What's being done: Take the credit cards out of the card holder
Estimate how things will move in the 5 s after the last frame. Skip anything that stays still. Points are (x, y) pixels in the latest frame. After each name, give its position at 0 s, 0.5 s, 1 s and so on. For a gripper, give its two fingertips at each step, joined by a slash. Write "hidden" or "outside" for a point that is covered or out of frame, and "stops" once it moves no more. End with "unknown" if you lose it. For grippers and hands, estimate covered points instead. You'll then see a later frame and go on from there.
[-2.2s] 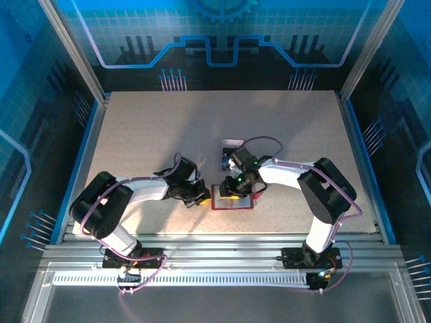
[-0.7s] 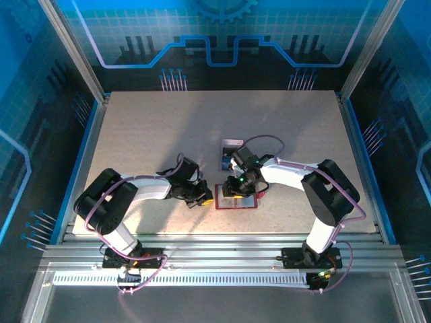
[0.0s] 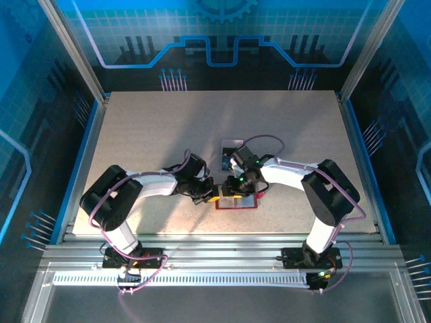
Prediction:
pink credit card: (228, 196) (228, 196) (226, 197) (224, 197) (224, 197) (224, 197) (224, 197) (224, 197) (226, 197) (230, 193) (233, 187)
robot's right gripper: (229, 193)/(237, 192) (231, 193)/(239, 191) (230, 190)/(238, 189) (229, 188)/(235, 188) (231, 189)/(235, 189) (231, 192)/(234, 193) (232, 193)/(235, 193) (230, 194)/(232, 194) (234, 194)/(235, 194) (241, 194)/(242, 194) (244, 193)/(245, 193)

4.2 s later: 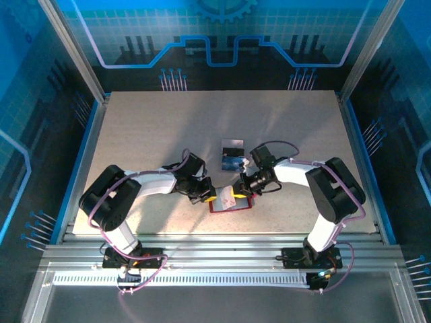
pink credit card: (228, 197) (231, 191) (235, 185) (241, 174) (240, 155) (239, 142) (237, 139) (235, 141) stops
robot's left gripper: (215, 195)/(216, 194) (215, 195)/(216, 194) (213, 191)/(215, 191) (210, 187)/(214, 186) (200, 188)/(205, 186) (195, 191)/(201, 188) (191, 192)/(197, 189) (189, 193)/(196, 190) (183, 193)/(195, 187) (173, 183)/(193, 176) (148, 168)/(172, 164)
robot's right gripper: (236, 194)/(237, 194) (243, 194)/(244, 194) (244, 186)/(244, 186) (251, 172)/(252, 172) (251, 153)/(251, 152) (249, 137)/(249, 136) (244, 133)/(244, 133) (241, 139)/(241, 136) (242, 142)/(242, 135) (252, 152)/(256, 130) (272, 165)/(285, 145)

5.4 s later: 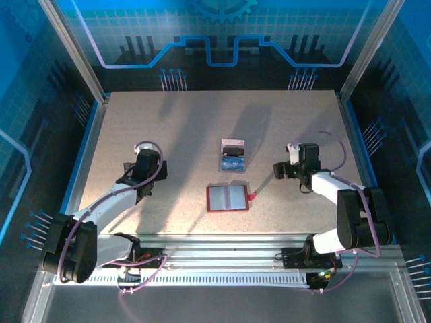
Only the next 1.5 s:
robot's left gripper: (132, 163)/(157, 161) (130, 154)/(154, 151) (136, 149)/(159, 147) (136, 148)/(159, 146)
robot's right gripper: (285, 168)/(307, 161) (287, 152)/(310, 148) stops

